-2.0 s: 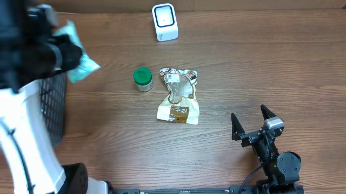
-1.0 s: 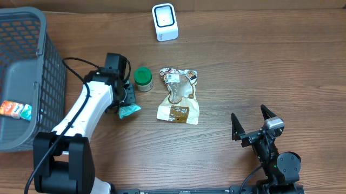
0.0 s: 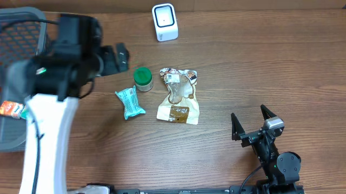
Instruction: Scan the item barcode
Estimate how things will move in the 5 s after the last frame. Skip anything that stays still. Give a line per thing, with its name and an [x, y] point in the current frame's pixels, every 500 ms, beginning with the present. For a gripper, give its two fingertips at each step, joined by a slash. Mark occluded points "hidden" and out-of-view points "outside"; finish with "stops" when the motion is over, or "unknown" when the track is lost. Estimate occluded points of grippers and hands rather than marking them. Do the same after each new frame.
teal tissue pack: [24, 112] [24, 112] [24, 112] [24, 112] hidden hidden [3, 53] [106, 55] [145, 93] [145, 127] [145, 127]
robot's left gripper: [86, 63]/[118, 54] outside/[7, 67] [6, 116]/[19, 95] [29, 130]/[40, 115] [36, 120]/[37, 118] [36, 120]/[36, 120] [18, 67]/[18, 67] [109, 71]/[110, 71] [134, 94]/[147, 93] [115, 62]/[137, 58] [14, 61]/[34, 41]

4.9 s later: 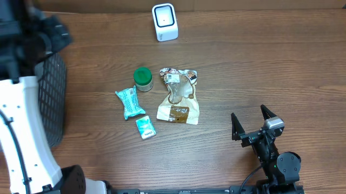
orange tissue pack: hidden [12, 109] [12, 109] [12, 109] [12, 109] hidden [16, 107] [44, 83] [79, 52] [126, 82] [151, 100]
robot's left gripper: [35, 51]/[58, 34] outside/[1, 69] outside/[10, 96] [6, 115]/[19, 101] [6, 117]/[19, 102] [17, 113]/[19, 111] [22, 109]/[22, 109] [4, 61]/[4, 61] [81, 56]/[82, 56] [134, 90]/[134, 90] [134, 97]/[153, 95]

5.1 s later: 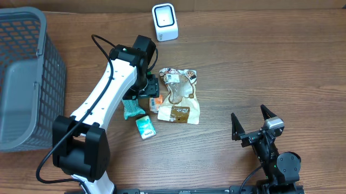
robot's left gripper: [134, 97]/[152, 95] [110, 74]/[133, 68] [35, 90]/[65, 68] [24, 99]/[54, 76] stops
robot's right gripper: [232, 115]/[260, 106] [232, 115]/[260, 106] [232, 115]/[260, 106] [232, 115]/[260, 106] [232, 115]/[260, 106] [220, 122]/[242, 110] [216, 100]/[238, 92] [193, 87]/[204, 86] [181, 87]/[189, 87] [178, 98]/[181, 98] [171, 98]/[186, 98]

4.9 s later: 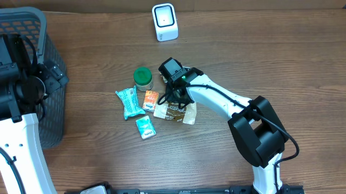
beige and brown snack pouch: [177, 96] [180, 97] [184, 99] [186, 100] [185, 100] [182, 102] [177, 103] [175, 96] [174, 92] [170, 91] [162, 91]
robot's right gripper: [174, 97]/[183, 97] [168, 101]/[192, 100] [183, 83]/[208, 80] [191, 94]/[213, 92] [190, 103]/[210, 102] [187, 108]/[198, 107] [193, 110]/[193, 110] [187, 100]/[195, 103] [189, 84]/[199, 90] [179, 87]/[190, 91] [170, 88]/[180, 91]

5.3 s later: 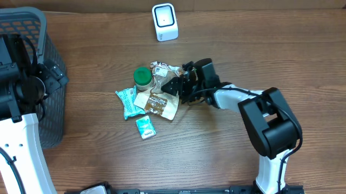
beige and brown snack pouch: [160, 91] [161, 91] [171, 96] [178, 81] [186, 65] [194, 33] [192, 10] [182, 15] [180, 15] [190, 18] [216, 26]
robot's right gripper: [162, 90]/[172, 92] [161, 93]/[166, 95] [176, 100]/[177, 100] [184, 87]/[185, 87] [184, 83]/[185, 82] [200, 32]/[201, 31] outside [191, 19]/[191, 18] [188, 13]/[189, 13] [190, 15]/[191, 14] [202, 13]/[203, 12]

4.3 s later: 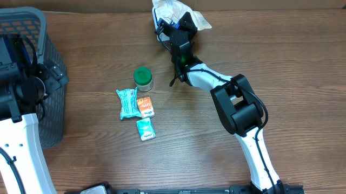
beige and brown snack pouch: [180, 14] [206, 23] [232, 32] [266, 61] [273, 86] [271, 93] stops
robot's right gripper: [189, 14]/[189, 14] [195, 11]/[195, 10] [225, 37]/[226, 36] [270, 68]/[270, 68] [272, 90]/[274, 92] [268, 90]/[276, 100] [279, 72]/[290, 83] [211, 62]/[229, 63] [151, 60]/[172, 55] [137, 78]/[155, 66] [134, 83]/[151, 66]

